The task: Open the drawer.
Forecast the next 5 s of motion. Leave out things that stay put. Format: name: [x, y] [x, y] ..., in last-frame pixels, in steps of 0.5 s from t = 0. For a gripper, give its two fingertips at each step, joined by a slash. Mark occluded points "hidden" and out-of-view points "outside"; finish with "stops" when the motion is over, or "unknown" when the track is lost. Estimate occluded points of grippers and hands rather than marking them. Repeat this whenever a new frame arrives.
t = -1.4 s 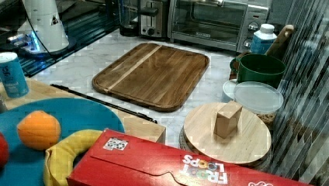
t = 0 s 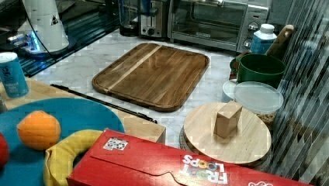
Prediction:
wooden drawer with black handle: [98, 106] [98, 106] [98, 106] [98, 106] [98, 106] [98, 106] [98, 106] [98, 106] [98, 106] [98, 106] [105, 101]
robot gripper: [116, 16]/[145, 12] [117, 38]/[144, 33] [100, 51]/[128, 45] [97, 62]/[123, 55] [100, 77]/[125, 67] [99, 96]/[124, 84] [98, 102]/[123, 90] [98, 105]/[122, 94] [98, 106]/[122, 97] [96, 105]/[122, 97] [108, 100]/[133, 93]

